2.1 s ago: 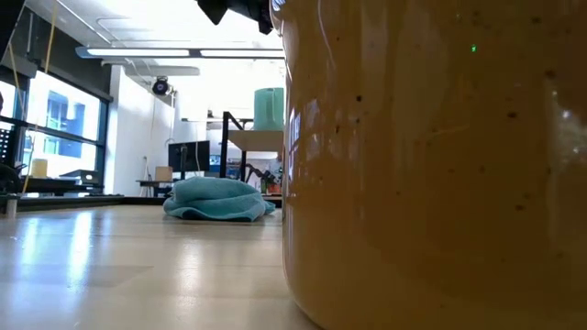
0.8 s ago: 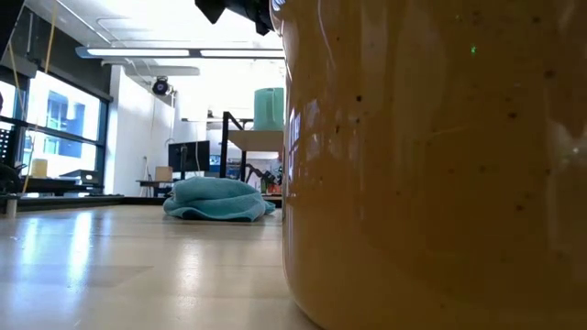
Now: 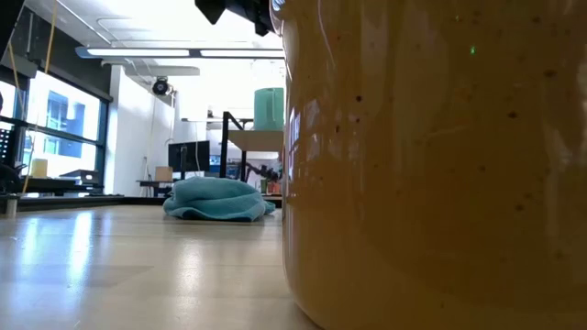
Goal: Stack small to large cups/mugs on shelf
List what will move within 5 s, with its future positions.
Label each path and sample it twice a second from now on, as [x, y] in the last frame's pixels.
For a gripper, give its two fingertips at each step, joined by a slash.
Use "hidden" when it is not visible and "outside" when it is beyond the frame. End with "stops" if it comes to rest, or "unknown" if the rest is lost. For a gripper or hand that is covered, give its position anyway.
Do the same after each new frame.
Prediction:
left gripper: [367, 103]/[390, 103] [362, 130]/[381, 130] [360, 134]/[378, 134] [354, 141]/[370, 141] [329, 149]/[340, 149] [327, 146]/[336, 146] [333, 147]/[340, 147] [329, 155]/[336, 155] [326, 162]/[333, 162] [333, 164]/[341, 164] [337, 165]/[345, 165]

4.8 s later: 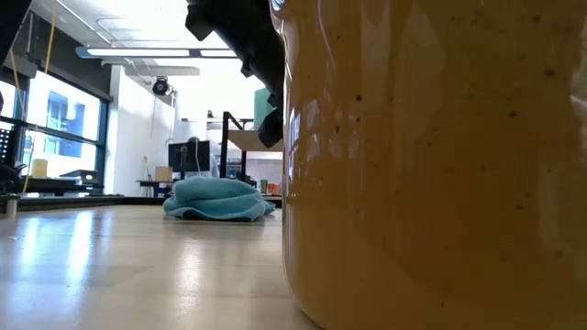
left gripper: [337, 165]/[344, 165] [338, 165]/[346, 165] [307, 176]/[313, 174] [282, 148]/[288, 144] [257, 120]/[264, 113] [225, 113]/[233, 105] [202, 116]/[209, 109] [196, 115]/[203, 108] [198, 113]/[205, 105] [201, 110]/[208, 103] [205, 108]/[212, 101]

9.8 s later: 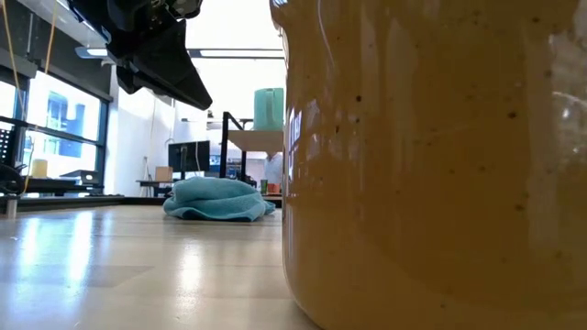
left gripper: [205, 110]/[211, 102] [205, 110]/[211, 102] [205, 110]/[211, 102] [205, 110]/[211, 102] [205, 110]/[211, 102] [205, 110]/[211, 102] [205, 110]/[211, 102] [207, 107]/[214, 99] [216, 97]/[223, 88] [229, 83]/[234, 74] [241, 67]/[246, 56]

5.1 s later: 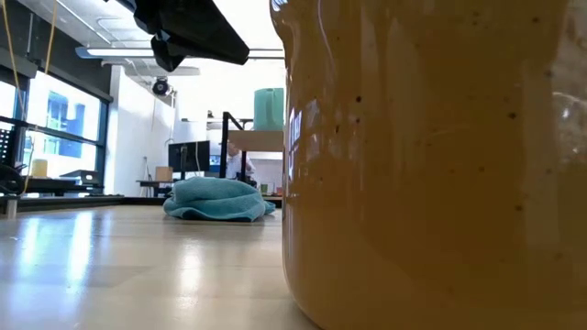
left gripper: [243, 64]/[249, 52] [250, 52]/[257, 39] outside outside outside outside outside outside outside outside outside

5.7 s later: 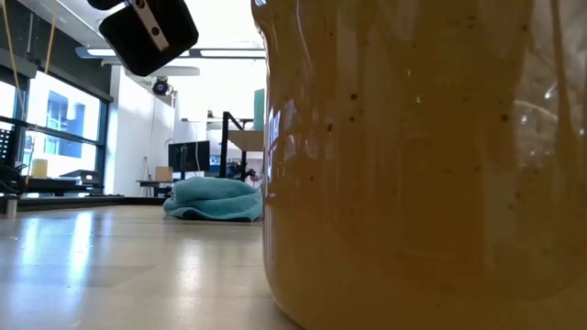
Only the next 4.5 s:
mustard yellow mug: [429, 159] [425, 159] [419, 159] [408, 154] [396, 150] [389, 156] [384, 140] [383, 105] [393, 89] [401, 77]
right gripper: outside outside outside outside [512, 85]/[501, 130] [461, 114]/[461, 145] [435, 106]/[443, 128] [421, 74]/[430, 93] [422, 59]/[431, 76] [422, 48]/[432, 62]

